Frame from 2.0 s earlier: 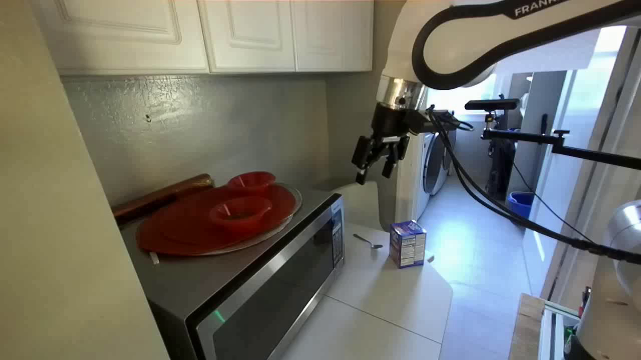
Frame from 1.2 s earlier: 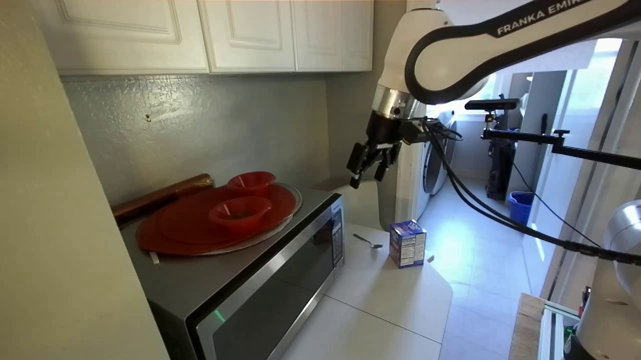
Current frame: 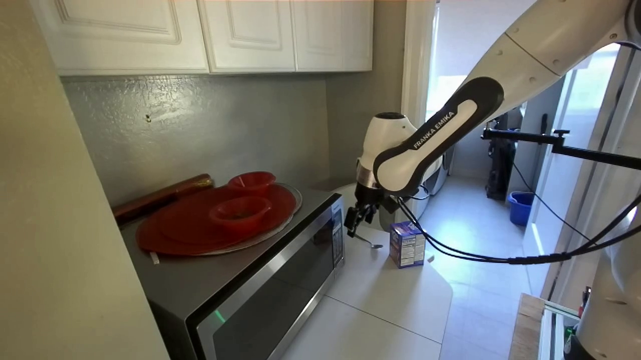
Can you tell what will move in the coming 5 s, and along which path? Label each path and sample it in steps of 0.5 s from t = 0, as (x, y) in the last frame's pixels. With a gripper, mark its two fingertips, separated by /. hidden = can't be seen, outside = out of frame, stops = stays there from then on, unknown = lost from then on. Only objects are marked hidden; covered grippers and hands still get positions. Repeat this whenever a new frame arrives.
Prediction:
gripper: (367, 222)/(351, 234) (362, 234)/(347, 246) (356, 255)/(347, 265) (355, 268)/(354, 270) (349, 269)/(349, 269) (345, 268)/(345, 268) (343, 269)/(342, 269) stops

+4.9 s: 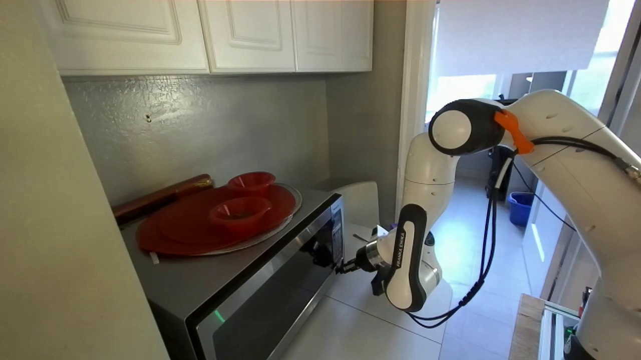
gripper: (340, 271)/(340, 271) (340, 270)/(340, 270) (353, 263)/(353, 263) (364, 263)/(364, 264) (365, 271)/(364, 271) (360, 268)/(359, 268) (354, 263)/(354, 264) (354, 263)/(354, 263) (355, 267)/(355, 267) (351, 267)/(350, 267) (347, 267)/(346, 267)

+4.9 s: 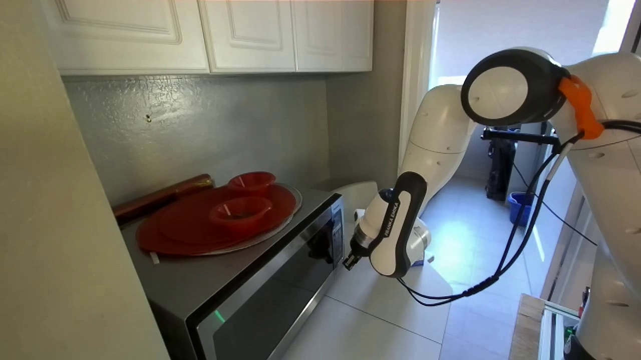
gripper: (348, 267)/(348, 267) (343, 267)/(343, 267) (342, 270)/(342, 270) (341, 270)/(341, 270) (341, 269)/(341, 269) (340, 267)/(340, 268) (339, 267)/(339, 267) (338, 267)/(338, 267) (338, 262)/(338, 263) (341, 262)/(340, 262) (376, 253)/(376, 253)

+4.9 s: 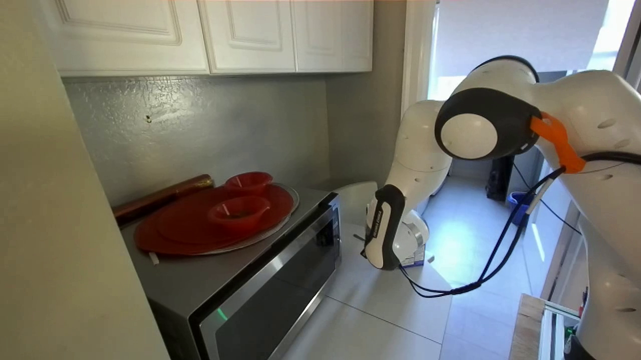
gripper: (372, 254)/(371, 254) (386, 252)/(386, 252) (399, 239)/(399, 239) (393, 207)/(393, 207) (376, 180)/(376, 180) (355, 177)/(355, 177) (355, 176)/(355, 176) (339, 170)/(338, 170) (329, 178)/(329, 178) (328, 185)/(327, 186) (322, 192)/(322, 192)

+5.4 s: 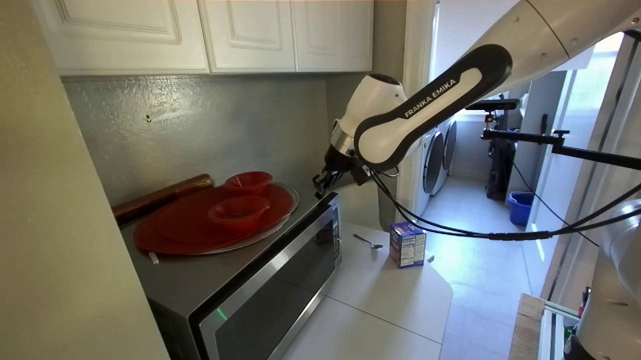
microwave door: (275, 294) (275, 294) (275, 294) (279, 295) (288, 299) (296, 303) (302, 307) (304, 308) (308, 311) (325, 322) (337, 334)
gripper: (319, 197)/(319, 197) (315, 202)/(315, 202) (313, 206)/(313, 206) (315, 207)/(315, 207) (345, 208)/(345, 208) (372, 199)/(372, 199) (368, 205)/(368, 205) (369, 225)/(369, 226) (376, 233)/(376, 233) (419, 245)/(419, 245) (390, 226)/(390, 227)

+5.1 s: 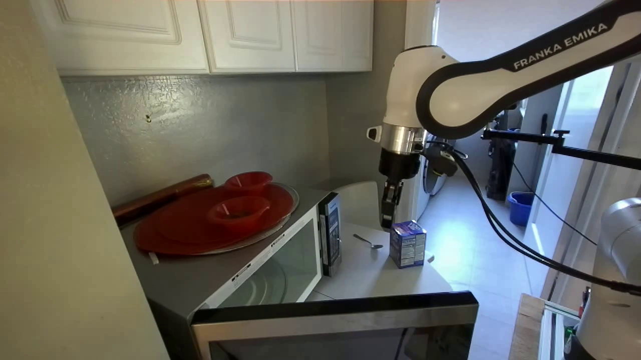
microwave door: (339, 335) (343, 344) (333, 348) (327, 349) stops
gripper: (386, 224)/(386, 225) (382, 205)/(375, 215) (369, 174)/(351, 176) (332, 166)/(308, 156) (310, 189)/(283, 181) (307, 190)/(279, 182) (302, 200)/(275, 189) (293, 202)/(266, 188) (286, 205)/(260, 189) (274, 207)/(257, 195) (269, 200)/(255, 188)

